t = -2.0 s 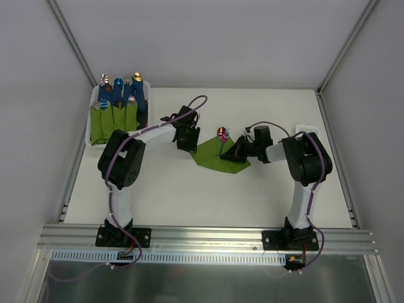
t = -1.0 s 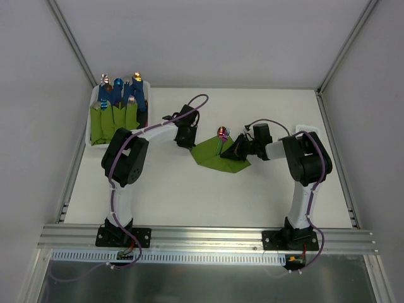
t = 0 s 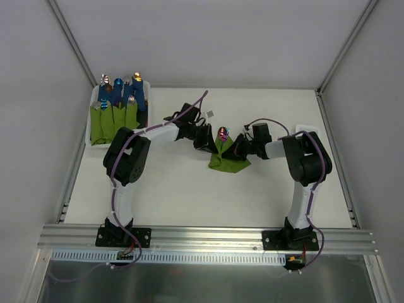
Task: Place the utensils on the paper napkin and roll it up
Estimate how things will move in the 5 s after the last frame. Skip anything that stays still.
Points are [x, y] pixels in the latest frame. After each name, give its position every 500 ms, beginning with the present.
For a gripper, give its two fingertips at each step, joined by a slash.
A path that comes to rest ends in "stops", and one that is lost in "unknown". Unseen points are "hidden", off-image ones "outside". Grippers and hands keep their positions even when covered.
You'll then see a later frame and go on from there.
robot's left gripper: [219, 153]/[219, 153] [228, 153]/[228, 153] [229, 152]/[230, 152] [230, 155]/[230, 155] [232, 154]/[232, 154] [235, 156]/[235, 156] [235, 156]/[235, 156] [230, 146]/[234, 145] [223, 144]/[224, 144] [224, 151]/[227, 151] [226, 155]/[227, 155]
robot's right gripper: [221, 156]/[221, 156] [221, 156]/[221, 156] [227, 156]/[228, 157] [237, 154]/[237, 154] [239, 159]/[239, 159] [234, 159]/[236, 161] [232, 160]/[234, 161] [233, 161]/[233, 161] [232, 160]/[232, 160] stops

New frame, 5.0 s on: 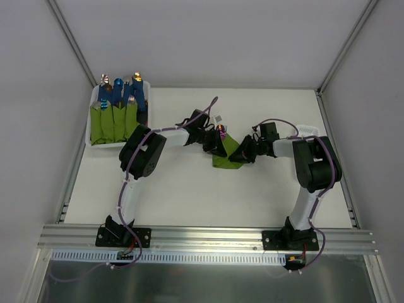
robot's left gripper: [226, 155]/[227, 155] [226, 155]/[226, 155] [226, 155]/[226, 155] [224, 153]/[226, 153] [222, 146]/[224, 146] [223, 148]/[223, 148] [220, 150]/[220, 150] [219, 150]/[220, 150] [218, 152]/[219, 151] stops
robot's right gripper: [230, 158]/[231, 159] [233, 153]/[235, 155] [226, 155]/[227, 156] [225, 158]/[226, 158] [225, 158]/[226, 158] [226, 158]/[226, 158] [224, 159]/[225, 160] [220, 154]/[221, 155] [219, 159]/[220, 159] stops

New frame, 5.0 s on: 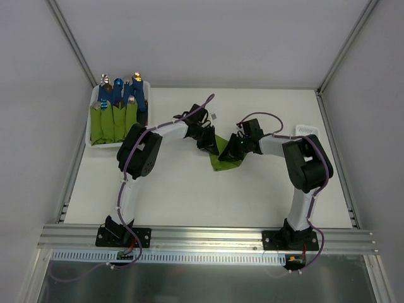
robot's left gripper: [218, 154]/[218, 154] [217, 147]/[218, 147] [215, 146]/[215, 146] [215, 147]/[215, 147] [222, 145]/[222, 145] [219, 152]/[219, 152] [219, 152]/[219, 152] [219, 152]/[219, 152] [219, 152]/[219, 152] [220, 152]/[220, 152] [222, 152]/[222, 152]
robot's right gripper: [220, 159]/[220, 160] [220, 160]/[220, 160] [219, 159]/[221, 160] [221, 160]/[223, 161] [221, 161]/[223, 162] [221, 161]/[223, 162] [225, 164]/[226, 164] [226, 165]/[227, 166] [237, 151]/[244, 155] [226, 149]/[231, 152] [222, 156]/[224, 158]

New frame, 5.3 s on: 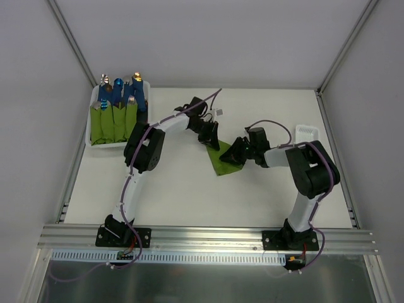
robot's right gripper: [220, 158]/[222, 159] [220, 157]/[221, 159] [220, 157]/[221, 158] [220, 157]/[220, 158] [220, 156]/[222, 158] [234, 147]/[241, 154] [235, 149]/[245, 159] [227, 146]/[234, 155] [228, 155]/[230, 157] [224, 154]/[225, 155] [219, 154]/[219, 154]

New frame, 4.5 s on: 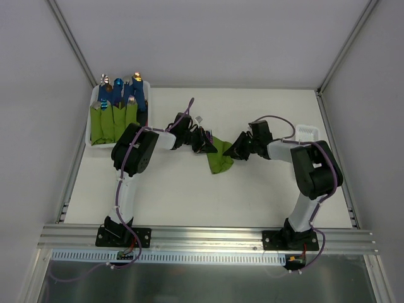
green paper napkin: [220, 155] [218, 156] [217, 156] [217, 156] [217, 156] [217, 156] [216, 156] [214, 156] [213, 156] stops
robot's right gripper: [224, 154]/[225, 155] [219, 154]/[219, 154] [217, 158]/[217, 158] [217, 158]/[217, 158] [217, 158]/[217, 158] [217, 157]/[217, 157] [217, 155]/[217, 155] [213, 154]/[213, 154] [210, 154]/[210, 154] [209, 157]/[209, 157] [202, 154]/[207, 158]

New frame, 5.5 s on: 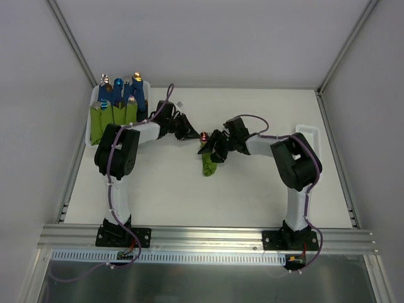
robot's left gripper: [200, 137]/[200, 137] [209, 139]/[209, 139] [208, 149]/[208, 149] stops
robot's right gripper: [199, 154]/[205, 160] [198, 154]/[205, 160] [199, 155]/[207, 161] [217, 142]/[222, 145] [220, 161]/[220, 161] [209, 158]/[209, 158] [206, 164]/[207, 165] [196, 161]/[199, 164] [194, 161]/[196, 162] [206, 159]/[206, 159] [204, 168]/[204, 168]

